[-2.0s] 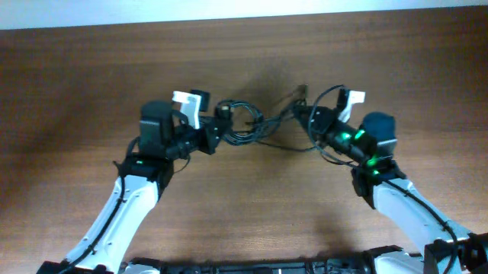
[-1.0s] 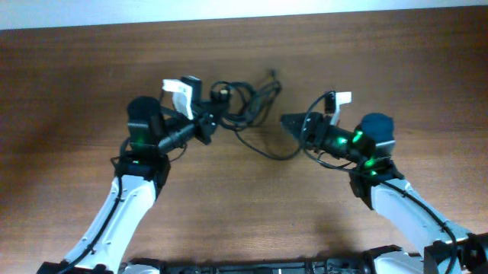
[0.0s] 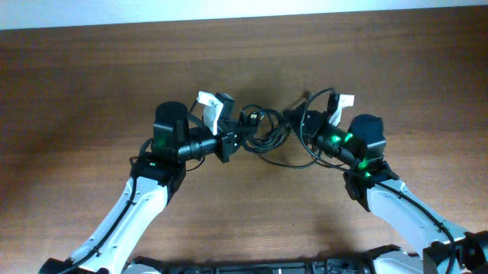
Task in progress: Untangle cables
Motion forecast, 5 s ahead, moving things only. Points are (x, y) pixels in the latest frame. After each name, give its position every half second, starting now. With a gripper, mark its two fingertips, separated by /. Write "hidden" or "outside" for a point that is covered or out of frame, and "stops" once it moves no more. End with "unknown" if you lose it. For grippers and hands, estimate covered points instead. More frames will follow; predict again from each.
black cable with slim plugs: (271, 126) (251, 117) (233, 104) (251, 108) (255, 117) (224, 114) (257, 124) (272, 131) (285, 129) (296, 121) (297, 121)
kinked black cable: (266, 131) (247, 127) (234, 114) (250, 116) (253, 126) (228, 129) (254, 136) (268, 142) (282, 141) (295, 134) (297, 134)
black cable with large plugs: (279, 144) (267, 139) (263, 136) (276, 142) (284, 161) (271, 153) (293, 168) (305, 180) (315, 186) (322, 187) (323, 189)
robot's left gripper: (253, 128)/(255, 129) (217, 137)/(220, 138) (211, 97)/(214, 98) (237, 113)/(239, 115) (241, 122)/(243, 124) (196, 110)/(199, 110) (243, 126)/(245, 128) (266, 143)/(267, 145) (252, 126)/(272, 143) (274, 117)/(285, 117) (266, 126)/(275, 123)
robot's right gripper: (286, 110)/(286, 110) (345, 85)/(345, 85) (355, 92)/(353, 96) (267, 138)/(273, 135) (255, 143)/(255, 143) (282, 137)/(284, 137) (280, 137)/(290, 136) (280, 139)/(285, 132) (302, 123)/(302, 123) (307, 120)/(307, 120) (307, 123)/(307, 123)

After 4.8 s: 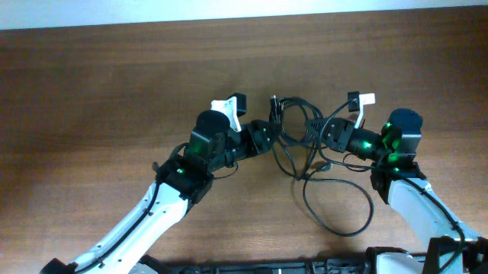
black cable with slim plugs: (297, 122) (296, 120) (294, 118) (292, 116) (254, 111) (244, 112) (256, 114) (267, 115) (275, 115) (282, 116) (259, 111)
kinked black cable: (297, 135) (296, 133) (294, 132) (292, 131) (271, 133) (255, 128) (263, 127) (272, 127) (277, 127) (282, 128) (274, 124)
black cable with large plugs: (324, 189) (322, 188) (321, 188) (319, 187) (295, 179) (284, 178) stops
robot's left gripper: (271, 131)/(281, 127) (272, 121)/(279, 119) (279, 122)/(280, 122) (272, 105)/(272, 105) (204, 82)/(204, 82) (212, 104)/(212, 104) (225, 104)/(225, 104) (262, 105)/(262, 105) (262, 108)/(262, 108) (269, 111)/(269, 111) (244, 104)/(244, 104)
robot's right gripper: (307, 122)/(307, 122) (306, 124)/(306, 124) (306, 124)/(306, 124) (305, 128)/(305, 128) (306, 128)/(306, 128) (305, 129)/(308, 129) (284, 138)/(293, 139) (277, 128)/(282, 132) (274, 128)/(284, 138) (278, 136)/(284, 148) (278, 144)/(278, 144)

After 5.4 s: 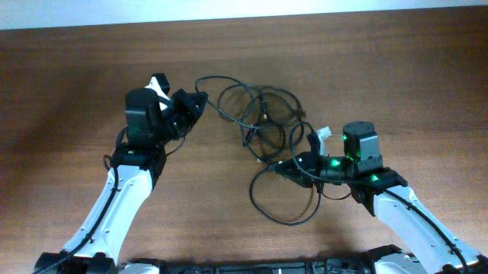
black cable with slim plugs: (240, 107) (247, 105) (259, 105) (225, 102) (136, 93) (47, 85) (63, 99) (68, 106) stops
kinked black cable: (268, 122) (267, 120) (268, 121) (269, 121) (269, 121) (269, 121) (269, 121) (269, 121) (269, 121) (277, 115) (287, 107)
robot's left gripper: (206, 95)/(206, 95) (218, 99)/(218, 99) (230, 106)/(230, 106) (227, 106)/(227, 106) (91, 82)/(91, 82) (31, 96)/(31, 96) (56, 112)/(61, 86) (91, 120)/(102, 91) (210, 106)/(238, 116) (262, 135)/(270, 140) (266, 106)/(266, 106)
robot's right gripper: (275, 170)/(275, 170) (241, 189)/(249, 190) (273, 133)/(290, 131) (269, 131)/(291, 131) (278, 147)/(304, 153) (280, 155)/(306, 162) (280, 154)/(306, 161) (279, 150)/(305, 156) (310, 138)/(334, 149) (314, 147)/(338, 161) (311, 155)/(336, 171)

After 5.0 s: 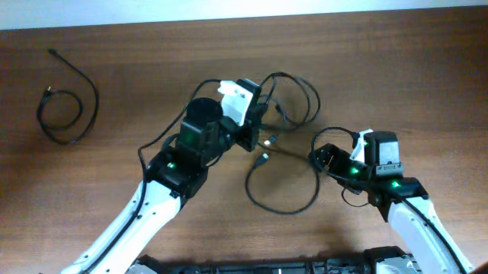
kinked black cable: (287, 107) (281, 113) (287, 111) (279, 107) (257, 105) (242, 105) (254, 119) (266, 133) (228, 115) (178, 90) (137, 71)
black cable with large plugs: (280, 170) (280, 168) (279, 166) (276, 164) (267, 162) (261, 160) (262, 161) (263, 161) (268, 163) (275, 166) (281, 167)
robot's left gripper: (266, 106)/(266, 106) (262, 102)/(262, 102) (265, 108)/(265, 108) (236, 99)/(236, 99) (162, 72)/(162, 72) (217, 74)/(217, 74) (251, 92)/(251, 92) (253, 92)/(253, 92) (129, 62)/(129, 62) (128, 43)/(128, 43) (116, 54)/(116, 54)
robot's right gripper: (311, 155)/(336, 171) (299, 145)/(321, 151) (303, 122)/(326, 125) (323, 127)/(348, 139) (346, 129)/(365, 147) (289, 131)/(303, 134) (263, 121)/(274, 132) (276, 123)/(276, 123) (340, 140)/(340, 140) (342, 154)/(343, 154) (342, 154)/(343, 155)

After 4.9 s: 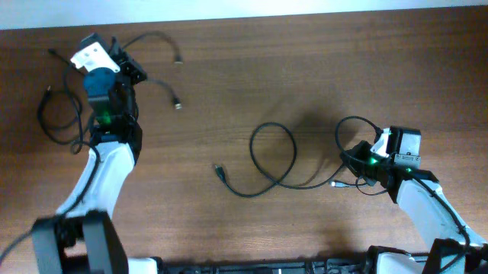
black cable with large plugs: (281, 167) (281, 167) (281, 167) (282, 167) (289, 166) (291, 166) (291, 166) (288, 162) (282, 156) stops
robot's left gripper: (118, 47)/(118, 47) (115, 52)/(115, 52) (106, 71)/(138, 54) (162, 91)/(196, 79) (220, 111)/(254, 119) (294, 143)/(316, 173) (309, 163)/(326, 179) (311, 167)/(311, 167) (282, 157)/(286, 160) (276, 156)/(302, 175) (281, 160)/(301, 173)
robot's right gripper: (342, 154)/(343, 155) (342, 155)/(343, 155) (342, 154)/(343, 156) (321, 144)/(322, 145) (316, 114)/(334, 124) (355, 125)/(368, 143) (353, 128)/(367, 145) (351, 132)/(367, 149) (352, 133)/(369, 150) (351, 135)/(368, 152) (351, 138)/(369, 155)

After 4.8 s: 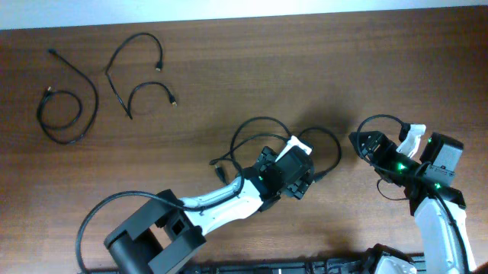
black cable with large plugs: (280, 155) (280, 155) (271, 152) (204, 103) (34, 179) (65, 198) (57, 195) (53, 196) (53, 196) (54, 193) (55, 187)
robot's left gripper: (276, 156)/(305, 176) (286, 163)/(296, 169) (280, 158)/(280, 158) (213, 118)/(213, 118) (61, 156)/(61, 156) (34, 185)/(34, 185) (18, 181)/(18, 181) (8, 184)/(3, 145) (74, 219)/(72, 183) (77, 207)/(76, 189) (72, 160)/(75, 128)

